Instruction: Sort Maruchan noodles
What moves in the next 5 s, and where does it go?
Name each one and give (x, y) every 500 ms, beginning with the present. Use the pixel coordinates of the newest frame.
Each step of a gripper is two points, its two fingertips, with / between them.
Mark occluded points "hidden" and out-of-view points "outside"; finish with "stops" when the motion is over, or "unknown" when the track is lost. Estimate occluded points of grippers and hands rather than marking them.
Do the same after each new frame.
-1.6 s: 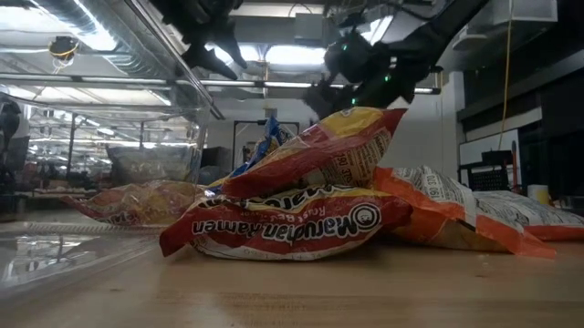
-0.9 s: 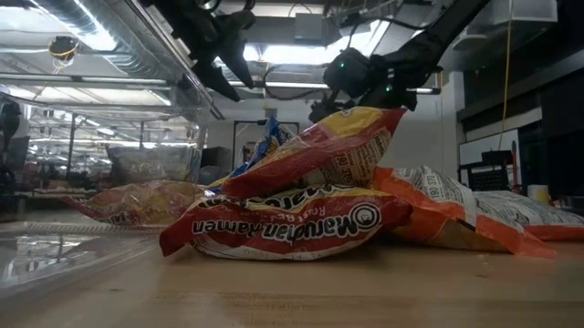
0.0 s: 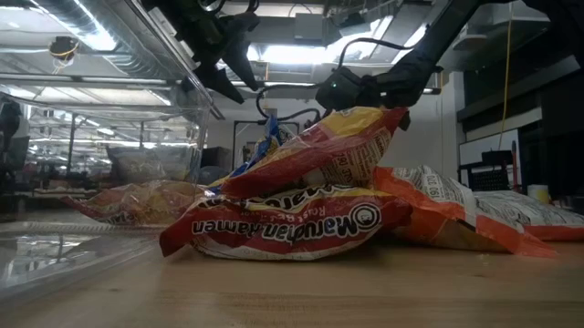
blue and white ramen packet: hidden hidden (314, 90) (321, 57) (319, 50) (318, 45) (317, 47) (317, 49) (318, 46) (308, 47) (304, 45)
robot's left gripper: (244, 102)/(257, 91) (247, 92)/(260, 81) (269, 70)/(279, 54) (279, 67)/(284, 48) (288, 51)/(291, 31) (289, 45)/(292, 25) (284, 53)/(288, 34) (287, 62)/(292, 34) (284, 61)/(291, 26) (282, 59)/(289, 24) (282, 55)/(288, 21)
robot's right gripper: (301, 202)/(302, 203) (299, 147)/(300, 147) (322, 81)/(322, 81) (324, 54)/(325, 54) (319, 41)/(319, 41) (318, 41)/(318, 41) (319, 42)/(319, 43) (318, 42)/(318, 42) (319, 41)/(319, 41) (307, 41)/(307, 41) (306, 42)/(306, 42)

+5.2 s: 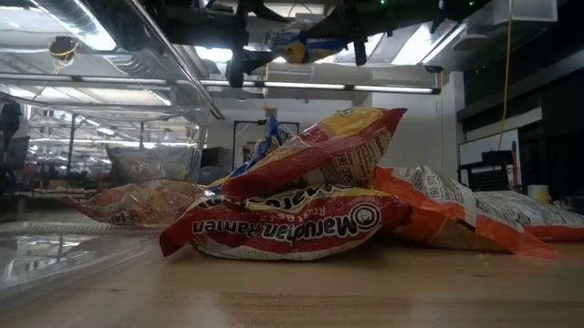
blue and white ramen packet: (304, 44) (299, 43) (296, 44) (295, 45) (294, 49) (292, 56) (288, 67) (285, 80) (282, 91) (256, 107) (229, 123)
robot's left gripper: (283, 52)/(289, 21) (282, 46)/(288, 15) (283, 40)/(286, 22) (284, 37)/(286, 26) (283, 36)/(284, 30) (281, 40)/(282, 35) (279, 51)/(281, 46) (280, 57)/(282, 52) (279, 70)/(282, 66) (270, 97)/(272, 94) (231, 107)/(235, 106)
robot's right gripper: (306, 36)/(306, 36) (302, 34)/(302, 34) (301, 35)/(301, 36) (299, 32)/(304, 42) (299, 35)/(305, 49) (303, 43)/(309, 55) (313, 47)/(319, 57) (316, 56)/(322, 65) (326, 78)/(333, 83) (337, 94)/(344, 97) (337, 94)/(344, 97)

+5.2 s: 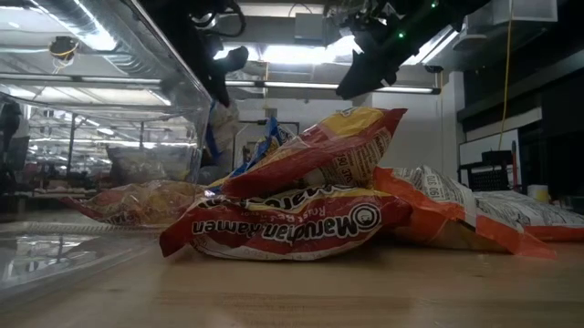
blue and white ramen packet: (219, 129) (185, 141) (178, 143) (187, 140) (186, 143) (186, 150) (187, 157) (187, 163) stops
robot's left gripper: (224, 108)/(228, 107) (194, 123)/(197, 123) (188, 124)/(191, 125) (204, 110)/(205, 112) (202, 123)/(202, 126) (206, 143)/(205, 145) (211, 144)/(208, 152) (215, 132)/(215, 145) (211, 132)/(223, 138) (210, 134)/(227, 136) (211, 141)/(229, 140)

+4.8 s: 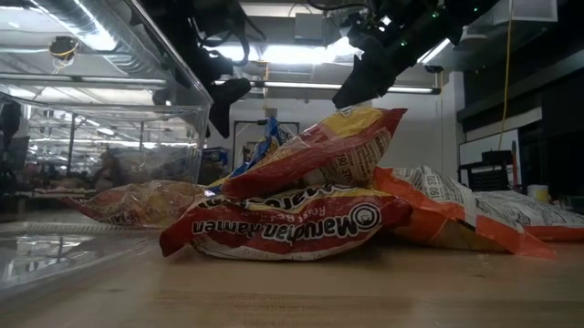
robot's left gripper: (211, 137)/(228, 137) (212, 139)/(229, 137) (211, 136)/(228, 134) (228, 82)/(241, 71) (259, 38)/(267, 19) (259, 57)/(266, 36) (223, 122)/(236, 111) (191, 155)/(207, 148) (168, 161)/(186, 158) (146, 160)/(164, 162) (146, 157)/(164, 160)

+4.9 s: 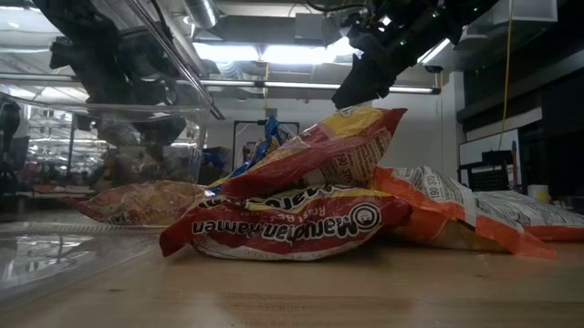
blue and white ramen packet: (257, 162) (257, 162) (257, 162) (257, 162) (257, 162) (257, 162) (257, 162) (257, 162) (249, 168) (243, 182) (243, 182)
robot's left gripper: (145, 157)/(162, 160) (164, 129)/(181, 128) (196, 81)/(209, 68) (210, 36)/(219, 17) (209, 35)/(218, 17) (212, 36)/(220, 16) (215, 55)/(221, 32) (218, 43)/(224, 18) stops
robot's right gripper: (333, 102)/(337, 108) (332, 100)/(336, 106) (318, 77)/(321, 86) (278, 108)/(286, 116) (265, 144)/(276, 147) (251, 123)/(261, 127) (287, 134)/(287, 147) (302, 141)/(284, 138) (282, 165)/(269, 159) (271, 177)/(266, 166) (272, 172)/(271, 172)

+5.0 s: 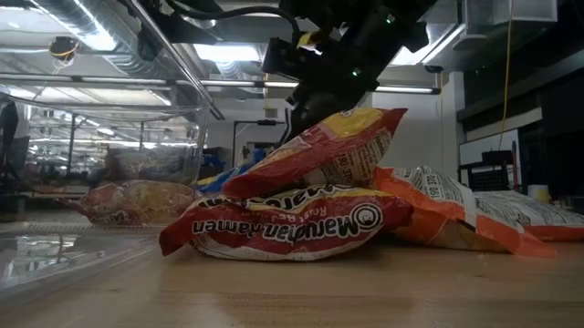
blue and white ramen packet: (243, 182) (244, 179) (245, 179) (247, 188) (251, 190) (267, 114) (286, 51) (286, 11) (282, 2) stops
red and yellow ramen packet: (319, 157) (319, 157) (319, 157) (305, 162) (299, 165) stops
robot's left gripper: (217, 39)/(223, 15) (208, 59)/(219, 39) (200, 85)/(214, 64) (200, 86)/(214, 66) (203, 83)/(217, 61) (215, 60)/(225, 40) (230, 31)/(230, 11) (225, 15)/outside (236, 1)/outside outside outside
robot's right gripper: (272, 172)/(271, 172) (267, 127)/(267, 127) (255, 128)/(252, 129) (248, 197)/(253, 177) (256, 186)/(256, 185) (253, 85)/(253, 85) (280, 19)/(280, 19) outside outside outside outside

